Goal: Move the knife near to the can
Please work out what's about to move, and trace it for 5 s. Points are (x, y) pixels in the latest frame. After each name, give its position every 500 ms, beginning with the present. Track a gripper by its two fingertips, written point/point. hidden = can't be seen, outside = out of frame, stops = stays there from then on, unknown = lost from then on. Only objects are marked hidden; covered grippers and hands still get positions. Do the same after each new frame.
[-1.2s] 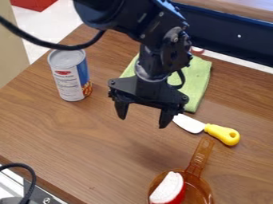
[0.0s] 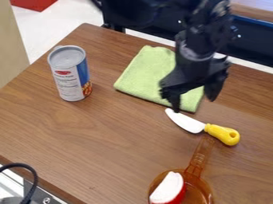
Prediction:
toy knife with yellow handle: (204, 127) (204, 127) (204, 127) (204, 127) (204, 127) (204, 127) (202, 127) (193, 118) (166, 109) (139, 99) (102, 123)
black robot gripper: (176, 112)/(212, 101) (199, 120)/(223, 102) (211, 129)/(228, 107) (213, 137)/(229, 116) (217, 142)/(230, 123) (221, 146)/(229, 128) (223, 143)/(227, 131) (213, 135)/(220, 124) (175, 131)/(193, 124) (138, 126)/(166, 125) (90, 149)/(110, 157)

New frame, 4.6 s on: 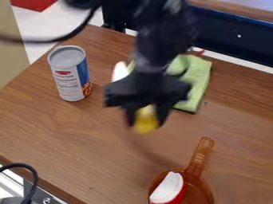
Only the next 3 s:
toy knife with yellow handle: (133, 97) (94, 129) (92, 139) (86, 128) (76, 113) (70, 108) (68, 114)
black robot gripper: (130, 126)/(161, 125) (80, 155)/(97, 165) (64, 159)/(71, 174) (61, 143)/(68, 157) (52, 128)/(58, 142) (44, 119)/(54, 137) (40, 116)/(56, 141)

